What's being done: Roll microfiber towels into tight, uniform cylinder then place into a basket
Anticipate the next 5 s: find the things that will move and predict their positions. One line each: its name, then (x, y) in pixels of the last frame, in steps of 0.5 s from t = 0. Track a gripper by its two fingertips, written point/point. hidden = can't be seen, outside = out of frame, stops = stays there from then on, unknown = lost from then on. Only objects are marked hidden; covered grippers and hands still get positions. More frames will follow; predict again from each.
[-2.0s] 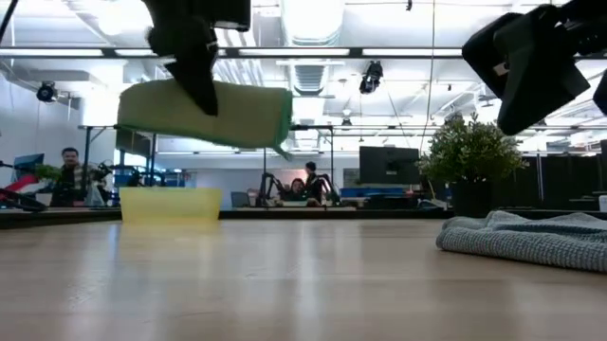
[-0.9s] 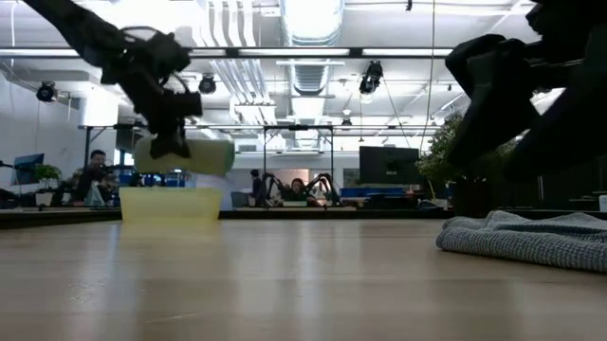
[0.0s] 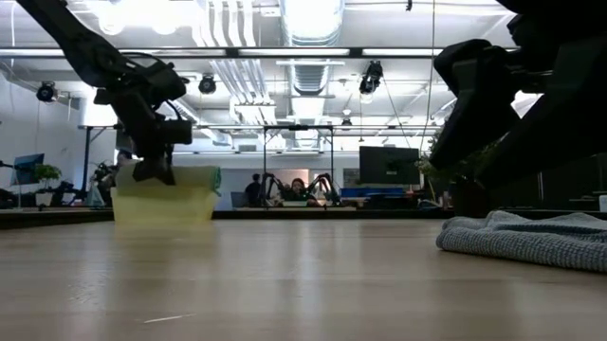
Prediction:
rolled green towel: (168, 181) (168, 184) (169, 187) (167, 193) (163, 200) (171, 201) (175, 197) (175, 197) (171, 203) stops
left gripper: (174, 186)/(142, 181) (171, 186)/(149, 183) (169, 187)/(155, 184) (166, 195)/(156, 191) (162, 207)/(155, 201) (174, 208)/(164, 203) (177, 204)/(168, 199) (178, 202)/(169, 197) (175, 207)/(165, 201) (178, 195)/(165, 190) (154, 187)/(146, 183)

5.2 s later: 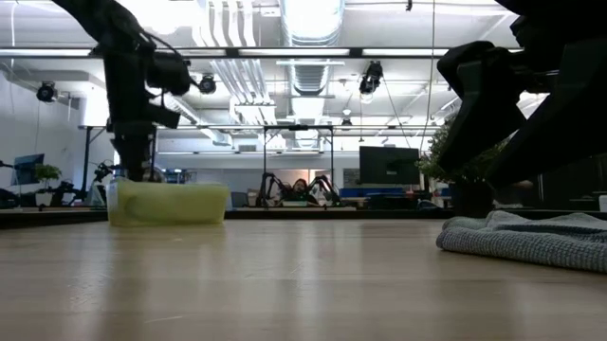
rolled green towel: (172, 204) (172, 204) (170, 203) (169, 203) (167, 202) (167, 202) (175, 201) (167, 201) (159, 202) (156, 200) (155, 198)
yellow plastic basket: (167, 205) (167, 205) (165, 205) (164, 205) (162, 205) (163, 204) (172, 204) (165, 204) (157, 204) (152, 203) (147, 202)
left gripper: (138, 186)/(133, 182) (132, 192)/(125, 188) (131, 194)/(124, 189) (131, 194)/(124, 189) (133, 194)/(126, 189) (137, 193)/(129, 188) (143, 185)/(136, 181) (133, 187)/(125, 184) (123, 190)/(115, 186) (122, 190)/(114, 186) (128, 188)/(119, 184)
right gripper: (441, 169)/(490, 187) (351, 116)/(371, 125) (220, 159)/(226, 166) (154, 173)/(159, 178) (152, 176)/(162, 192) (149, 178)/(164, 203) (147, 176)/(161, 202) (149, 180)/(160, 199) (151, 183)/(160, 197) (147, 186)/(154, 197) (140, 189)/(146, 200)

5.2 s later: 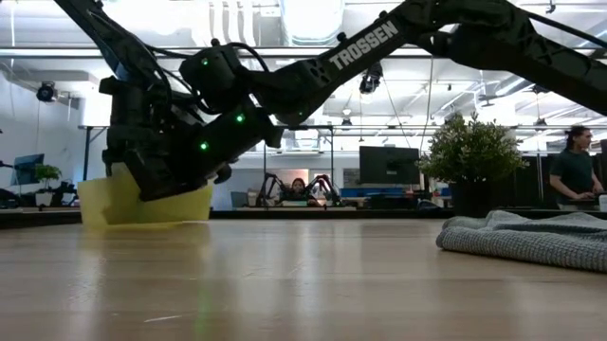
left gripper: (130, 187)/(121, 183) (135, 177)/(126, 173) (148, 154)/(137, 147) (169, 108)/(133, 97) (222, 34)/(184, 68) (307, 65)/(260, 84) (414, 19)/(341, 39) (356, 19)/(308, 25) (298, 18)/(266, 26) (293, 12)/(258, 33) (295, 8)/(253, 34)
right gripper: (138, 189)/(143, 201) (145, 181)/(156, 204) (156, 146)/(175, 190) (230, 78)/(244, 135) (362, 87)/(362, 108) (481, 78)/(504, 113) outside outside outside outside outside

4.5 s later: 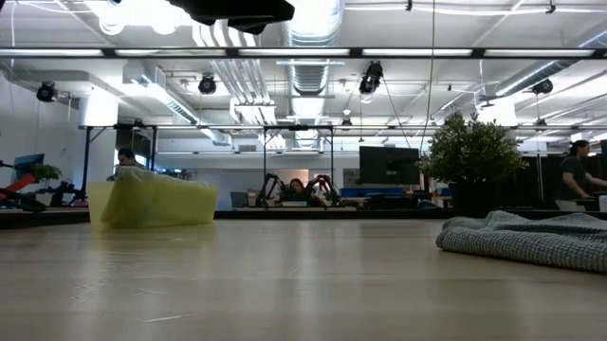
grey microfiber towel: (536, 241) (534, 240) (530, 231) (528, 188) (506, 123) (449, 100) (415, 93) (453, 92) (430, 88) (412, 87) (423, 96)
left gripper: (293, 12)/(258, 33) (295, 8)/(253, 34) (290, 6)/(246, 32) (284, 31)/(235, 52) outside outside (346, 23)/(327, 30) outside outside (359, 13)/(353, 20) (335, 47)/(331, 53)

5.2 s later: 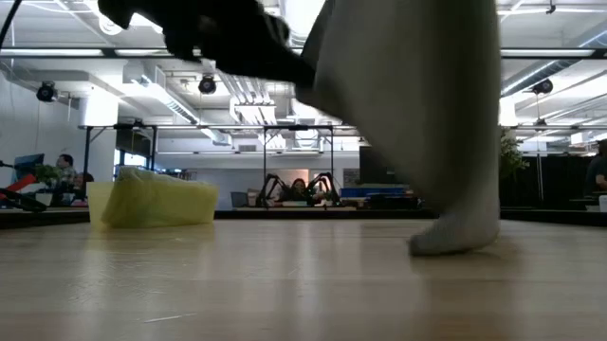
grey microfiber towel: (415, 102) (364, 108) (331, 111) (295, 125) (245, 143) (241, 132) (241, 123) (254, 122) (235, 131) (237, 173) (235, 194)
left gripper: (321, 78)/(317, 83) (292, 36)/(288, 41) (270, 9)/(266, 13) (262, 5)/(258, 9) outside outside outside outside outside (222, 79)/(215, 84) (227, 99)/(221, 105)
right gripper: outside outside outside (487, 25)/(500, 33) (425, 76)/(439, 83) (337, 128)/(342, 140) (264, 172)/(262, 188) (271, 171)/(263, 184) (326, 137)/(322, 149) (346, 137)/(341, 153) (344, 174)/(339, 201)

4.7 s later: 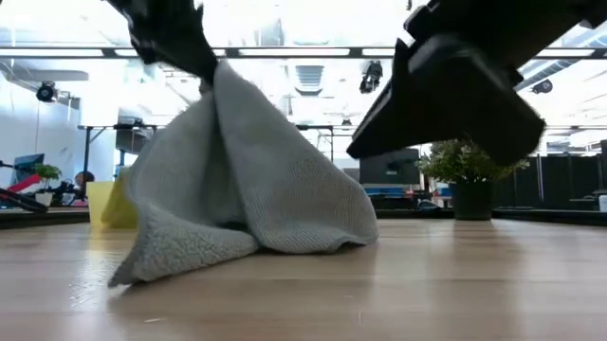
grey microfiber towel: (237, 189) (233, 197) (232, 199) (232, 199) (234, 198) (253, 200) (280, 207) (280, 215) (276, 218) (270, 219) (270, 219)
left gripper: (222, 79)/(215, 84) (231, 113)/(224, 118) (232, 119)/(225, 125) (232, 119)/(225, 125) (231, 121)/(225, 127) (222, 137)/(215, 141) (212, 161)/(204, 164) (222, 170)/(214, 173) (227, 173)/(218, 176) stops
right gripper: (354, 137)/(349, 154) (338, 198)/(332, 232) (322, 210)/(324, 242) (307, 210)/(320, 236) (304, 198)/(319, 213) (366, 162)/(374, 167) (449, 152)/(460, 163) (460, 196)/(478, 214) (450, 195)/(474, 216) (434, 175)/(460, 195) (445, 191)/(464, 208)

